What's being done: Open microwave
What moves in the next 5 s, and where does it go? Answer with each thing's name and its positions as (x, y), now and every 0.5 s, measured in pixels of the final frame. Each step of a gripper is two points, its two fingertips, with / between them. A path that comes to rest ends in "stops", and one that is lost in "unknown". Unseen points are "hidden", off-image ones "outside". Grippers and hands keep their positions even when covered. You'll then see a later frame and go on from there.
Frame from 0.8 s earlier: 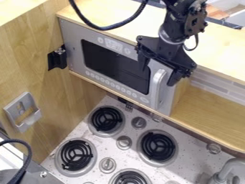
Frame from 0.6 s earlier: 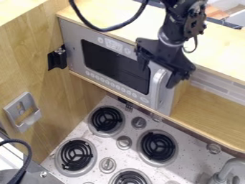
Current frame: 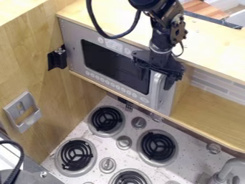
grey microwave door: (117, 69) (117, 69) (117, 69) (114, 72) (110, 75) (110, 76) (110, 76) (110, 76) (110, 76) (110, 76) (108, 77)
black robot gripper: (140, 80)/(166, 89) (143, 80)/(164, 87) (148, 82)/(163, 87) (143, 89)/(154, 94) (130, 97)/(146, 101) (117, 96)/(144, 103) (123, 87)/(154, 98) (134, 78)/(166, 91) (154, 79)/(184, 92) (169, 81)/(198, 94) (158, 82)/(186, 93)

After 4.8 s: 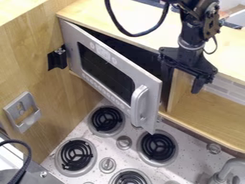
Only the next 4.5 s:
grey microwave door: (110, 76) (105, 79) (99, 82) (88, 87) (72, 92) (56, 95) (51, 95) (53, 94) (60, 94) (65, 94)
black robot gripper: (165, 81)/(194, 93) (146, 84)/(175, 94) (127, 87)/(155, 95) (105, 92)/(132, 98) (86, 94)/(113, 96) (71, 94)/(97, 95) (68, 91)/(95, 91) (73, 90)/(100, 90) (83, 90)/(110, 91) (92, 89)/(118, 92)

